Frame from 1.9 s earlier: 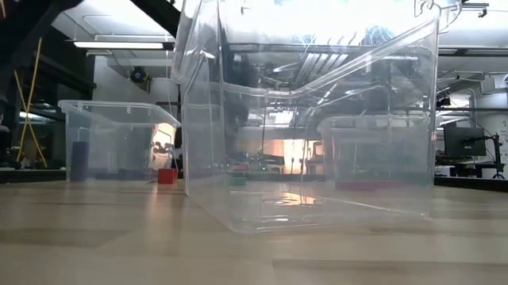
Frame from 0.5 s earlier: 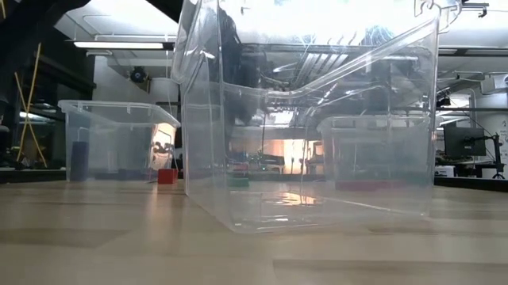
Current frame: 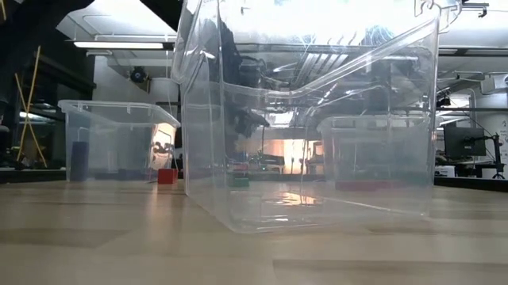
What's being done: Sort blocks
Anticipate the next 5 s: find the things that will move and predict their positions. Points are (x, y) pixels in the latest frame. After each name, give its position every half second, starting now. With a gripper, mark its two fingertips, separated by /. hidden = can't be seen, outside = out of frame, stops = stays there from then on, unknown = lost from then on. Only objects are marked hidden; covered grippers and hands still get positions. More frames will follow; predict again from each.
green block: (239, 182) (240, 182) (237, 89) (246, 67) (255, 78) (264, 77) (313, 71) (377, 96) (367, 147) (361, 175) (361, 175)
robot's left gripper: (210, 170)/(213, 174) (206, 179)/(206, 180) (227, 124)/(229, 124) (251, 69)/(253, 68) (259, 62)/(261, 61) (260, 61)/(264, 58) (211, 65)/(221, 56) (179, 44)/(190, 14) (181, 9)/outside outside outside
robot's right gripper: outside outside outside/(305, 9) (271, 34)/(291, 62) (264, 39)/(281, 63) (273, 51)/(276, 55) (313, 65)/(317, 68) (380, 95)/(386, 95) (351, 73)/(369, 81) (324, 44)/(337, 61) (323, 46)/(337, 63)

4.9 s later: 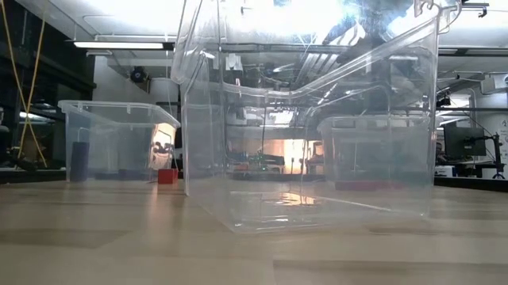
robot's left gripper: outside outside outside outside (132, 32)/(131, 29) outside outside outside outside outside outside
robot's right gripper: (323, 46)/(337, 63) (325, 48)/(339, 65) (325, 48)/(339, 65) (325, 48)/(338, 65) outside/(306, 29) outside outside outside outside outside outside

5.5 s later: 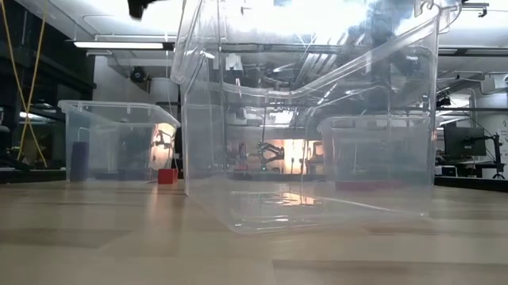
red cube: (345, 186) (345, 186) (345, 186) (345, 186) (345, 186) (339, 187) (338, 187) (342, 188) (348, 189) (358, 175) (354, 135)
robot's right gripper: (335, 62)/(343, 70) (371, 107)/(381, 110) (354, 101)/(369, 107) (343, 90)/(347, 98) (360, 175)/(356, 174) (355, 188)/(347, 183) (362, 189)/(354, 188) (352, 173)/(342, 172) (367, 190)/(347, 186) (372, 199)/(364, 196) (369, 140)/(368, 140)

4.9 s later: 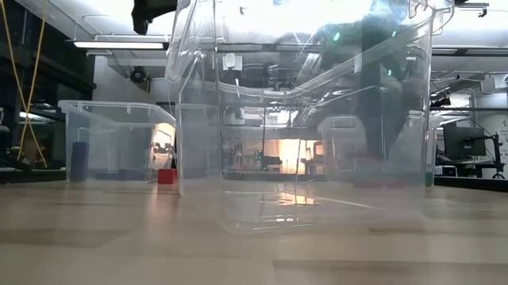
red cube: (367, 162) (301, 27) (317, 13) (284, 83) (251, 153) (231, 195) stops
robot's left gripper: outside outside outside outside outside (178, 3)/outside (186, 6)/outside (185, 6)/outside (185, 7)/outside stops
robot's right gripper: (378, 160)/(374, 158) (307, 28)/(308, 44) outside/(308, 18) outside/(301, 9) outside/(268, 40) outside/(395, 17) outside outside outside outside outside/(355, 9)

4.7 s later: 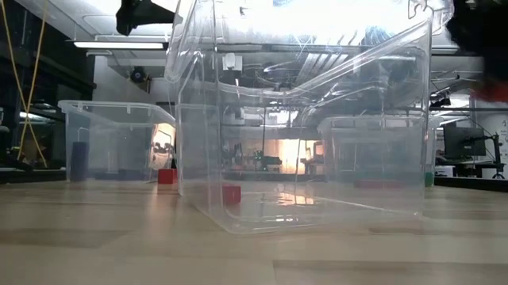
long red block: (494, 93) hidden (259, 137) (276, 171) (284, 187) stops
long red block: hidden hidden hidden hidden hidden hidden hidden hidden (368, 30) (341, 91) (313, 151)
robot's left gripper: (185, 10)/outside (185, 11)/outside (185, 12)/outside (185, 12)/outside (185, 12)/outside (185, 12)/outside (185, 12)/outside (185, 10)/outside (185, 10)/outside outside (87, 23)/outside
robot's right gripper: (487, 100)/(503, 108) outside outside outside outside outside outside outside (339, 11)/(341, 28) outside/(274, 28) outside/(267, 25)

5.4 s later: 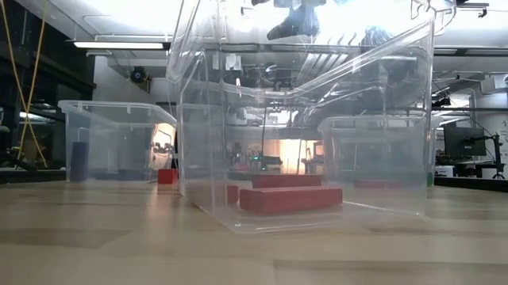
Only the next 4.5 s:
robot's left gripper: outside outside outside outside outside outside outside (196, 17)/(198, 11) (266, 16)/(269, 2) (253, 43)/(261, 25)
robot's right gripper: (254, 6)/(268, 38) (254, 7)/(267, 40) (256, 7)/(268, 41) (257, 7)/(270, 42) (257, 7)/(270, 43) (262, 9)/(275, 45) outside/(276, 39) outside outside outside/(305, 1)

